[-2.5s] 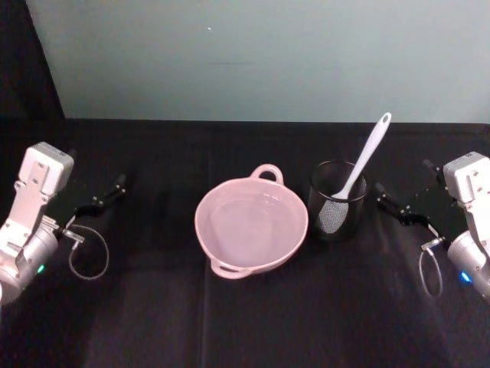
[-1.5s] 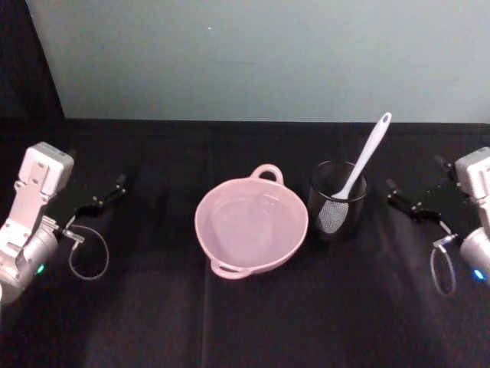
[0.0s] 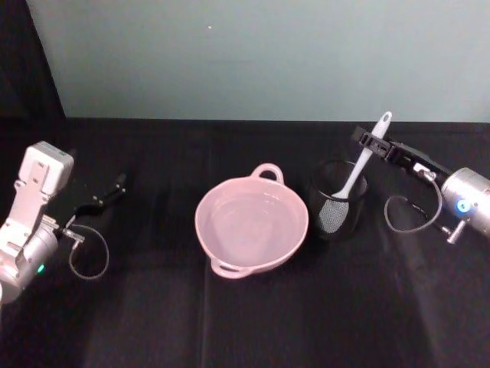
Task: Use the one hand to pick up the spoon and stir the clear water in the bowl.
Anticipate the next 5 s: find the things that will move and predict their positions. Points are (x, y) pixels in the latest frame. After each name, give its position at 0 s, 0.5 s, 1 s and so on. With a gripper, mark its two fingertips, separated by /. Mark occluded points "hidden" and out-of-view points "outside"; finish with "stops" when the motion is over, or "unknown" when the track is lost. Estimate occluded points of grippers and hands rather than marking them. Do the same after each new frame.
white spatula spoon: (355, 174) (355, 174) (355, 174) (357, 169) (365, 126) (341, 84) (278, 144) (257, 185) (234, 181) (258, 163) (261, 187)
robot's right gripper: (355, 134)/(384, 142) (357, 135)/(382, 141) (365, 137)/(376, 140) (370, 133)/(375, 133) (376, 99)/(382, 96) (342, 48)/(348, 44) (278, 113)/(283, 109) (252, 158)/(257, 154) (225, 160)/(229, 156) (252, 133)/(257, 129) (262, 162)/(266, 157)

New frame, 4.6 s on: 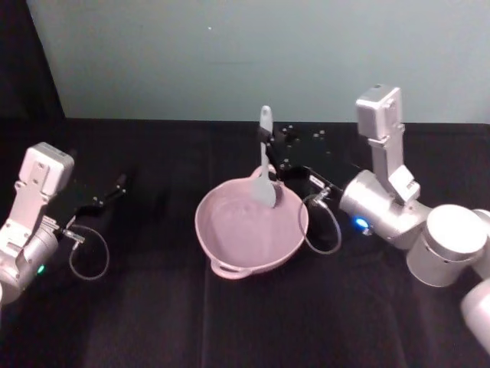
white spatula spoon: (265, 159) (260, 194) (261, 192) (261, 191) (261, 189) (244, 181) (261, 167) (250, 184) (237, 181) (265, 173) (238, 183)
robot's right gripper: (262, 133)/(267, 129) (256, 169)/(261, 164) (218, 155)/(223, 151) (250, 128)/(256, 124) (254, 162)/(259, 158) (227, 152)/(232, 148) (265, 132)/(271, 128) (238, 171)/(242, 166) (231, 137)/(236, 133) (266, 137)/(272, 133) (228, 163)/(233, 158)

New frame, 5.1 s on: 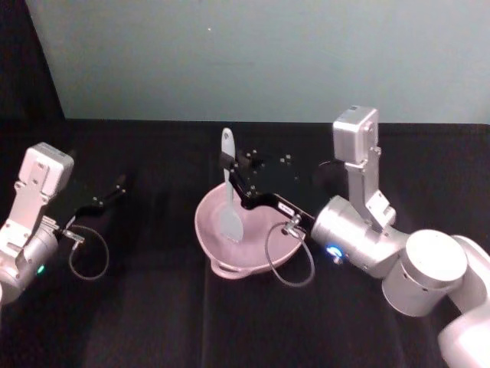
white spatula spoon: (230, 186) (256, 154) (256, 173) (242, 177) (252, 160) (249, 158) (246, 157) (241, 177) (229, 195) (244, 164) (253, 181)
robot's right gripper: (222, 158)/(228, 154) (249, 126)/(255, 122) (256, 148)/(261, 144) (225, 151)/(231, 146) (258, 135)/(264, 131) (232, 168)/(237, 163) (228, 137)/(234, 133) (262, 144)/(267, 140) (219, 171)/(224, 166) (234, 133)/(240, 129) (253, 153)/(258, 149)

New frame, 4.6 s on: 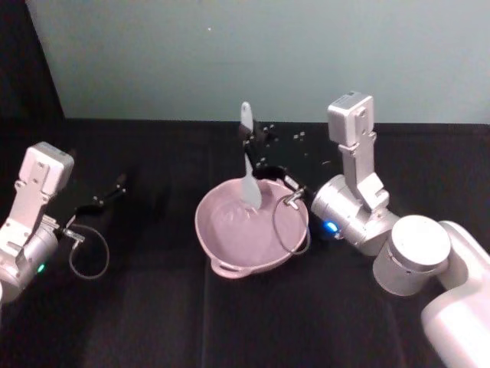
white spatula spoon: (249, 157) (254, 187) (256, 185) (258, 184) (245, 186) (240, 182) (274, 161) (294, 148) (336, 113) (378, 118) (364, 143)
robot's right gripper: (242, 130)/(248, 126) (249, 160)/(254, 155) (211, 165)/(216, 161) (250, 139)/(256, 135) (238, 168)/(243, 163) (225, 151)/(230, 147) (270, 137)/(276, 133) (296, 114)/(302, 111) (359, 65)/(365, 64) (395, 84)/(400, 84) (377, 111)/(381, 111)

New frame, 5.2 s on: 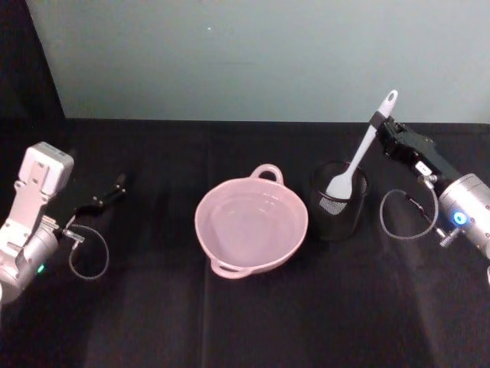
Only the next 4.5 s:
white spatula spoon: (359, 153) (355, 163) (351, 172) (353, 172) stops
robot's right gripper: (374, 119)/(379, 119) (366, 133)/(370, 133) (363, 138)/(368, 138) (357, 135)/(372, 136) (347, 140)/(377, 138) (362, 142)/(407, 125) (398, 140)/(450, 119) (447, 141)/outside (447, 144)/outside (446, 145)/outside

